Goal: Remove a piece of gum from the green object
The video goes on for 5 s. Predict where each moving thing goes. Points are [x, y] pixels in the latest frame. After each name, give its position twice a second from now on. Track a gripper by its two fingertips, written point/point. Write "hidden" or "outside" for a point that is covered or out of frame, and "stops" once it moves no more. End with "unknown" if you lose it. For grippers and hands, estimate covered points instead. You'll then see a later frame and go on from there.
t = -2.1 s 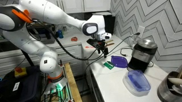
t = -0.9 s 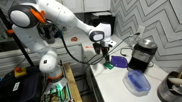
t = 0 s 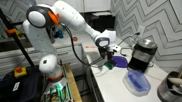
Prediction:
gripper: [111, 66]/[109, 60] [112, 66]/[110, 61] [114, 65]/[111, 59] [111, 67]/[108, 61] [110, 68]/[106, 62] [111, 69]/[107, 63] [112, 68]/[108, 62] [112, 67]/[110, 62] [112, 67]/[110, 63] [112, 68]/[111, 64] [112, 68]/[111, 65]

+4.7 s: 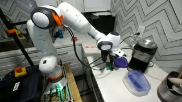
green gum pack: [110, 66] [110, 66] [110, 66] [111, 66] [112, 66] [113, 67] [114, 67] [115, 68] [113, 68] [112, 68] [111, 67]
gripper: [112, 68]/[111, 64] [112, 68]/[112, 66] [112, 67]/[112, 67] [114, 65]/[114, 65] [114, 65]/[115, 65] [115, 65]/[115, 65] [117, 66]/[117, 66] [118, 64]/[118, 64] [114, 64]/[114, 63] [112, 64]/[112, 64] [113, 65]/[113, 65]

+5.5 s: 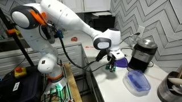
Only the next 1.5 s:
gripper: [111, 72]/[111, 72] [109, 77]/[110, 75] [112, 73]/[111, 67] [114, 64]/[110, 58]

